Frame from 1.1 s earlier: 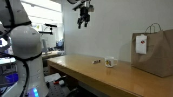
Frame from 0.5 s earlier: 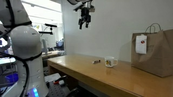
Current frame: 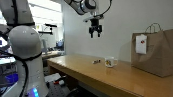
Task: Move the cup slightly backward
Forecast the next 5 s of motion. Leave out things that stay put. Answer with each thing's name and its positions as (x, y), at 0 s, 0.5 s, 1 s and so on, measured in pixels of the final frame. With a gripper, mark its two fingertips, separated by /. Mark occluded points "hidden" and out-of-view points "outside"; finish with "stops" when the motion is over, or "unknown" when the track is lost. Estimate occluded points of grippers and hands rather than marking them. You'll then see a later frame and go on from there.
white printed cup: (110, 62) (110, 62) (110, 62) (110, 62) (110, 62) (108, 61) (102, 59) (101, 62) (100, 65) stops
gripper: (99, 37)/(92, 38) (105, 49)/(98, 48) (107, 53)/(100, 52) (109, 57)/(102, 56) (107, 61)/(103, 60) (106, 60)/(105, 60) (99, 57)/(99, 57) (95, 60)/(94, 59) (98, 63)/(98, 63) (98, 64)/(98, 63) (98, 58)/(96, 56)

